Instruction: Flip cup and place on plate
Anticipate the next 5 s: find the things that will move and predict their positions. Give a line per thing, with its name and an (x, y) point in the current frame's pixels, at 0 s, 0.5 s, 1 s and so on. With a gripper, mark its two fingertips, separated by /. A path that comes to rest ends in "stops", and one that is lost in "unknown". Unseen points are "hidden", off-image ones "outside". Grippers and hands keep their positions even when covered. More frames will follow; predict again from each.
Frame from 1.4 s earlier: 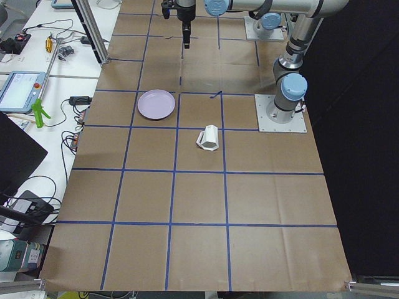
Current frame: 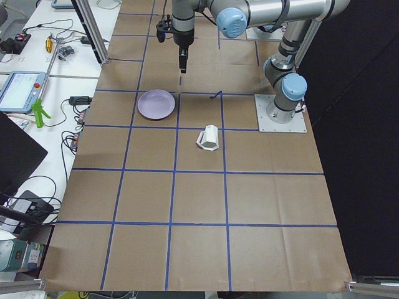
white faceted cup: (209, 138) (209, 138) (209, 138) (209, 138) (209, 138) (208, 137) (207, 134) (205, 132) hidden hidden (161, 90)
black robot gripper: (183, 73)/(183, 68) (187, 100)/(187, 94) (191, 122)/(192, 115) (198, 132)/(199, 125) (205, 141)/(206, 135) (208, 144)/(209, 138) (207, 140)/(207, 136) (205, 133)/(205, 130) (191, 104)/(191, 101) (178, 94)/(178, 91) (164, 83)/(165, 81)

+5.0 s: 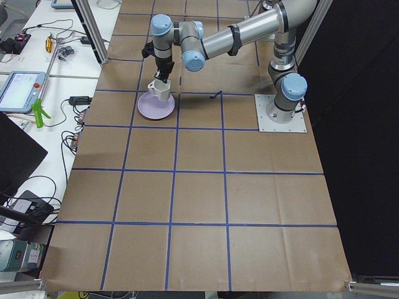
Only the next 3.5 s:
white faceted cup: (161, 90) (160, 97) stops
black robot gripper: (164, 83)/(165, 81) (163, 90)/(163, 88) (163, 93)/(164, 91) (162, 95)/(165, 91) (163, 84)/(165, 79) (163, 71)/(166, 66) (173, 59)/(175, 54) (185, 47)/(186, 42)

